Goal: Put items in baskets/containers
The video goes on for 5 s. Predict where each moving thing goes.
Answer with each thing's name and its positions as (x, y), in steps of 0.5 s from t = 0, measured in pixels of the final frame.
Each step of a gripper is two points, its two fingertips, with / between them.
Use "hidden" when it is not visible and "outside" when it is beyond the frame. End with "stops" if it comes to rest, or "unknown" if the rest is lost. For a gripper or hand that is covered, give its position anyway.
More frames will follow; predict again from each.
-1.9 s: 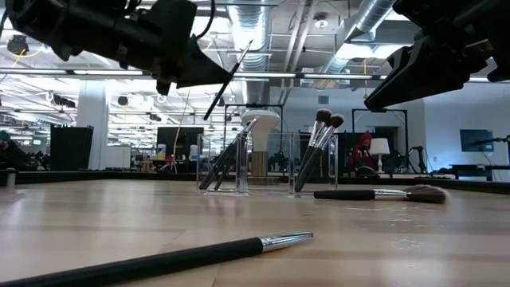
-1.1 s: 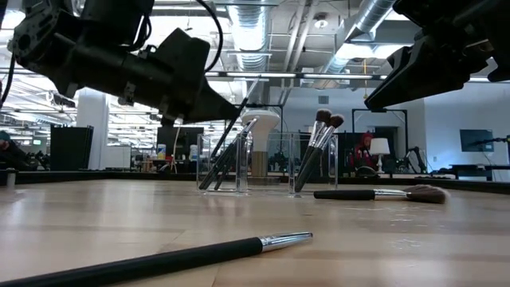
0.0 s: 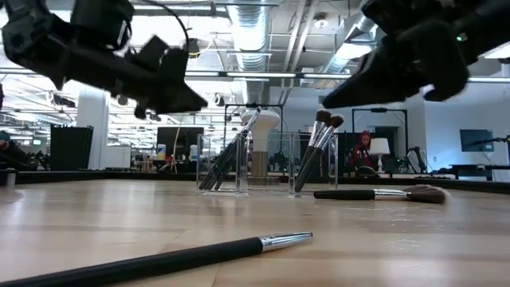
large fan makeup brush: (382, 195) (382, 195) (382, 195) (382, 195) (382, 195) (382, 195) (382, 195) (382, 195) (382, 195) (386, 195) (428, 191)
robot's left gripper: (202, 107)/(207, 104) (204, 153)/(207, 151) (215, 157)/(217, 157) (211, 162)/(212, 162) (203, 165)/(205, 166) (197, 76)/(196, 69) outside outside outside outside outside
robot's right gripper: (324, 106)/(323, 105) (337, 76)/(335, 76) (343, 73)/(341, 72) (344, 77)/(343, 76) (347, 85)/(345, 84) (375, 103)/(371, 101) (406, 139)/(399, 137) (393, 163)/(381, 160) (401, 209)/(387, 201) (399, 205)/(391, 201) (426, 206)/(416, 201)

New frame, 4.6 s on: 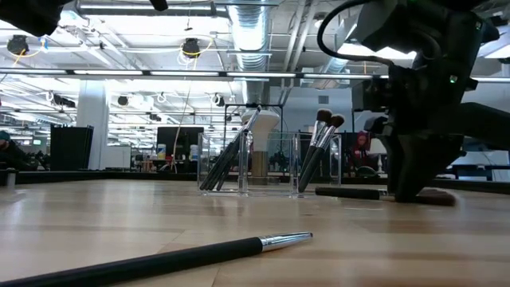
large fan makeup brush: (387, 195) (438, 191) (418, 112) (383, 62) (383, 2) (366, 4) (345, 18) (338, 19) (326, 25) hidden hidden
robot's left gripper: outside outside outside (256, 12)/outside (291, 48)/(295, 3) (309, 30)/outside (315, 40)/outside (317, 38)/outside (313, 53)/(320, 8) (314, 42)/(315, 36) (320, 15)/(321, 9)
robot's right gripper: (399, 210)/(393, 207) (446, 200)/(434, 196) (425, 121)/(416, 117) (391, 71)/(384, 65) outside (364, 8)/outside (349, 25)/(344, 16) (341, 26)/(336, 17) (331, 34)/(326, 27) (334, 21)/(330, 14) outside

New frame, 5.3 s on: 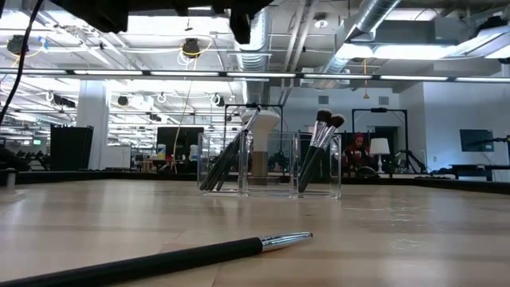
large fan makeup brush: hidden hidden hidden hidden (321, 12) (328, 50) (338, 97) (336, 119) (331, 133) stops
robot's left gripper: outside outside outside outside (281, 16)/outside outside (212, 2)/outside outside outside outside outside
robot's right gripper: outside outside outside outside outside (314, 68)/(314, 71) (328, 97)/(328, 99) (326, 97)/(325, 100) (322, 86)/(321, 91) (337, 27)/(333, 32) (367, 54)/(361, 56)

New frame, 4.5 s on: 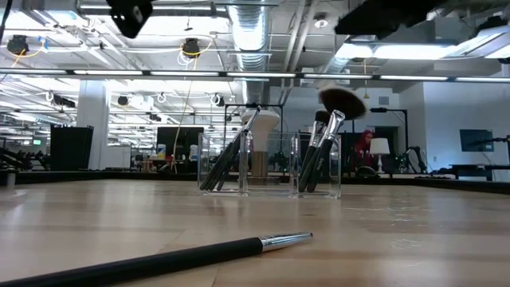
black angled eyeliner brush: (153, 264) (153, 264) (153, 264) (153, 264) (153, 264) (153, 264) (153, 264) (99, 252) (98, 243) (108, 241) (94, 242)
robot's left gripper: outside outside (233, 49)/(234, 35) (260, 14)/(260, 13) (215, 27)/(215, 26) (167, 109)/(162, 66) (185, 182)/(178, 166) (224, 238)/(198, 275) (225, 196)/(216, 204) (107, 111)/(103, 92) (114, 112)/(64, 108)
robot's right gripper: (337, 27)/(333, 32) (367, 54)/(361, 56) (356, 64)/(351, 64) (359, 72)/(354, 72) (361, 74)/(357, 74) (362, 75)/(358, 76) (363, 77)/(359, 78) stops

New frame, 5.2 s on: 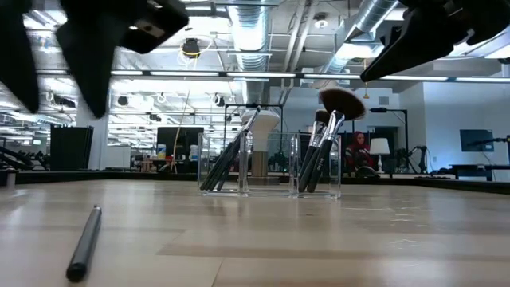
black angled eyeliner brush: (86, 243) (108, 241) (95, 242) (98, 242) (159, 208) (190, 151) (216, 210) (215, 217) (215, 218) (218, 220) (221, 221)
robot's left gripper: (102, 117)/(50, 113) (75, 164)/(25, 171) (112, 191)/(70, 202) (113, 211)/(78, 222) (88, 224)/(86, 225) (134, 133)/(134, 133) (141, 111)/(141, 111) (168, 22)/(168, 22) outside outside outside
robot's right gripper: (367, 78)/(362, 79) (370, 72)/(365, 76) (370, 64)/(364, 68) (370, 64)/(364, 68) (370, 64)/(364, 68) (343, 49)/(334, 62) (306, 100)/(298, 112) (264, 120)/(258, 125) (219, 150)/(223, 149) (196, 168)/(207, 166) (218, 241)/(228, 236)

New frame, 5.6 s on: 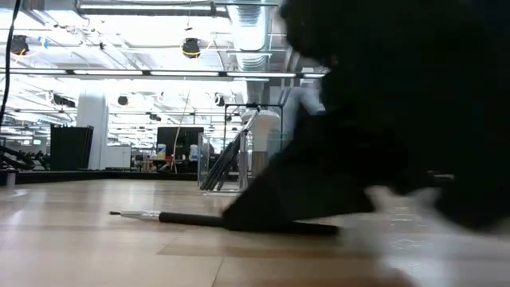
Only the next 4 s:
robot's right gripper: (242, 231)/(242, 231) outside outside outside outside outside outside outside outside

